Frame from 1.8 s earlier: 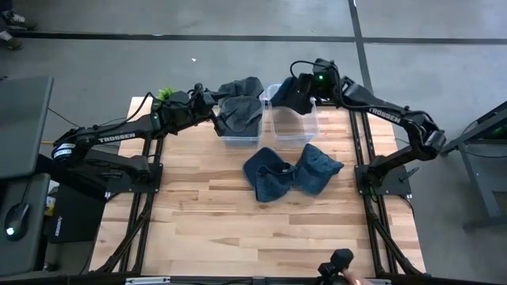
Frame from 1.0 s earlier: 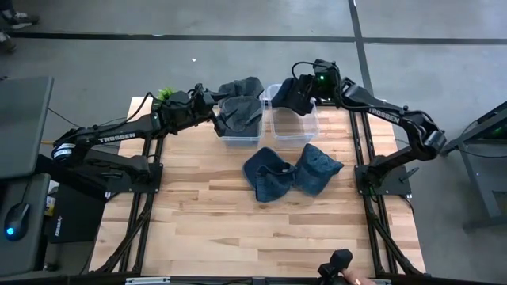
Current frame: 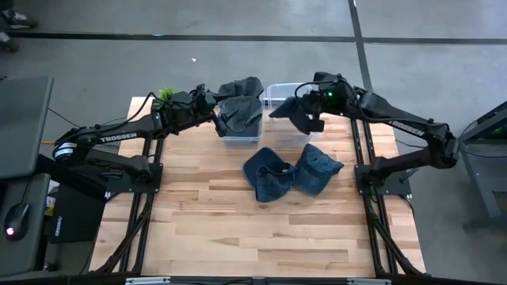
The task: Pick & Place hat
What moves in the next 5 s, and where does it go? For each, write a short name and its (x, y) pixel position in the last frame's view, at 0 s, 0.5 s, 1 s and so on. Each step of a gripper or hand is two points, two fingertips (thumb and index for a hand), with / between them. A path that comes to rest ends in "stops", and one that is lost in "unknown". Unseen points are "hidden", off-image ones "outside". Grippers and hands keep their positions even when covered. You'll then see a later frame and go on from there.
dark navy baseball cap: (293, 114) (293, 112) (292, 108) (290, 104) (290, 103) (290, 104) stops
human hand: outside (330, 280)/(333, 271) (324, 270)/(329, 260) (322, 259)/(328, 249) (323, 256)/(329, 246) (323, 255)/(330, 244) (324, 255)/(333, 242) (328, 258)/(339, 245) (333, 264)/(343, 252) outside outside
robot's left gripper: (230, 96)/(238, 110) (230, 95)/(238, 109) (230, 95)/(238, 109) (230, 96)/(238, 109) (230, 96)/(238, 109) (230, 97)/(238, 111) (230, 97)/(238, 111) (230, 97)/(238, 111) (230, 99)/(238, 112) (233, 121)/(238, 135) (239, 152)/(241, 169)
robot's right gripper: (299, 100)/(299, 100) (293, 92)/(293, 92) (287, 85)/(287, 85) (287, 79)/(287, 79) (287, 78)/(287, 78) (288, 76)/(288, 76) (288, 81)/(290, 76) (288, 77)/(292, 66) (287, 78)/(292, 67) (285, 134)/(285, 123) (296, 170)/(297, 159)

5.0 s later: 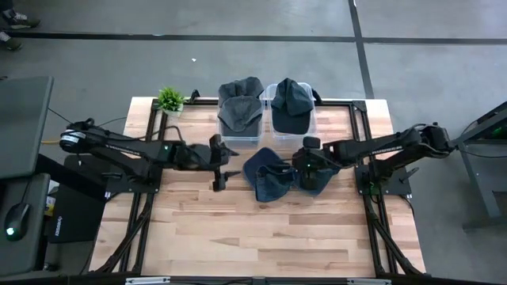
blue denim baseball cap: (269, 175) (269, 175) (269, 175) (270, 175) (275, 179) (276, 173) (276, 166) (274, 165) (276, 165) (276, 164) (277, 158)
robot's left gripper: (239, 153)/(241, 170) (242, 158)/(244, 175) (243, 158)/(245, 174) (243, 158)/(246, 174) (243, 154)/(247, 171) (250, 147)/(251, 166) (251, 142)/(252, 160) (255, 148)/(256, 158) (256, 156)/(256, 157) (256, 157)/(256, 157) (256, 152)/(256, 152)
robot's right gripper: (295, 171)/(296, 160) (289, 174)/(291, 162) (288, 173)/(290, 163) (288, 171)/(288, 171) (287, 172)/(287, 171) (289, 158)/(289, 157) (285, 155)/(285, 155) (285, 154)/(285, 154) (285, 154)/(285, 154) (286, 154)/(285, 148) (297, 134)/(300, 119)

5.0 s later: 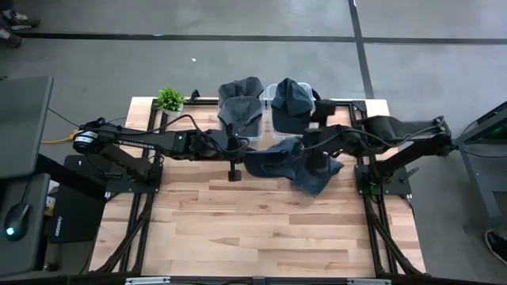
blue denim baseball cap: (276, 159) (282, 137) (288, 122) (290, 111) (296, 116) (296, 115) (295, 116) (295, 117) (295, 118) stops
robot's left gripper: (256, 152)/(256, 153) (260, 135)/(260, 136) (261, 120)/(261, 121) (262, 117)/(262, 117) (268, 122)/(268, 122) (269, 122)/(269, 122) (270, 125)/(270, 125) (271, 126)/(271, 126) (271, 126)/(271, 127) (270, 123)/(272, 130) (252, 102)/(261, 119)
robot's right gripper: (295, 137)/(297, 121) (313, 132)/(319, 118) (314, 142)/(319, 131) (315, 140)/(318, 128) (313, 132)/(316, 121) (311, 133)/(312, 122) (314, 124)/(316, 115) (311, 123)/(312, 116) (308, 123)/(309, 123) (308, 124)/(308, 124) (307, 116)/(307, 116)

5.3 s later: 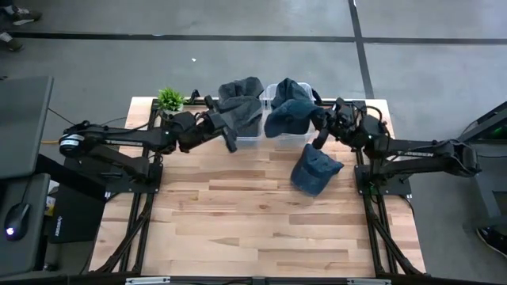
blue denim baseball cap: (290, 119) (288, 116) (287, 113) (289, 105) (290, 103) stops
robot's left gripper: (242, 104)/(251, 121) (228, 103)/(237, 119) (228, 104)/(237, 119) (228, 105)/(237, 120) (228, 105)/(237, 120) (229, 106)/(237, 122) (230, 107)/(238, 123) (230, 108)/(238, 123) (230, 109)/(237, 124) (237, 116)/(243, 132) (245, 124)/(250, 140)
robot's right gripper: (304, 108)/(304, 108) (304, 98)/(304, 98) (296, 96)/(296, 96) (301, 93)/(301, 93) (303, 98)/(303, 98) (303, 99)/(303, 98) (301, 99)/(303, 99) (301, 100)/(309, 95) (311, 102)/(320, 95) (324, 112)/(331, 103) (327, 139)/(330, 128)

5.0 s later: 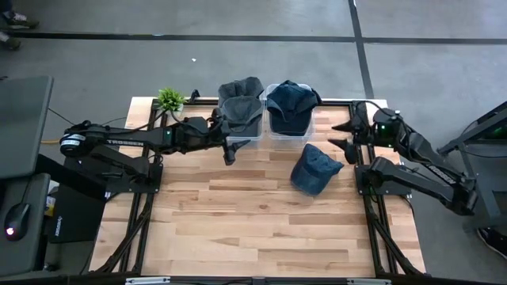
robot's left gripper: (245, 124)/(250, 140) (245, 125)/(250, 140) (246, 128)/(251, 144) (242, 130)/(246, 146) (233, 132)/(237, 147) (227, 132)/(231, 148) stops
robot's right gripper: (327, 139)/(330, 128) (320, 159)/(320, 147) (320, 172)/(323, 161) (322, 176)/(321, 164) (324, 176)/(324, 164) (323, 179)/(325, 167) (325, 176)/(326, 164) (326, 169)/(326, 167) (325, 176)/(326, 166) (322, 175)/(324, 166) (323, 172)/(323, 171)

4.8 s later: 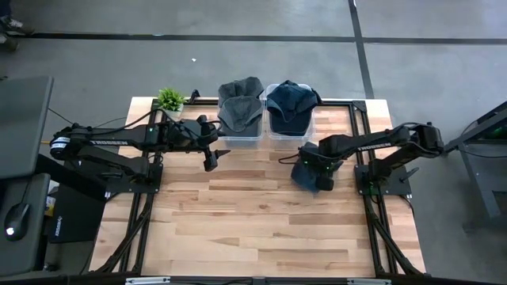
blue denim baseball cap: (314, 168) (314, 168) (313, 168) (309, 173) (299, 170) (299, 162) (296, 166) (292, 170) (287, 172) (278, 169) (276, 168)
robot's left gripper: (226, 135)/(230, 150) (226, 135)/(230, 150) (226, 137)/(230, 151) (226, 137)/(230, 152) (230, 138)/(233, 153) (247, 139)/(247, 156) (263, 145)/(258, 163) (271, 146)/(266, 164) (273, 145)/(268, 163) (273, 145)/(268, 162) (271, 152)/(270, 154)
robot's right gripper: (323, 172)/(324, 168) (323, 172)/(323, 172) (323, 173)/(323, 173) (323, 180)/(323, 180) (311, 182)/(311, 182) (307, 174)/(307, 174) (312, 184)/(312, 184) (302, 180)/(302, 180) (294, 176)/(294, 176) (284, 173)/(284, 173) (285, 173)/(285, 173)

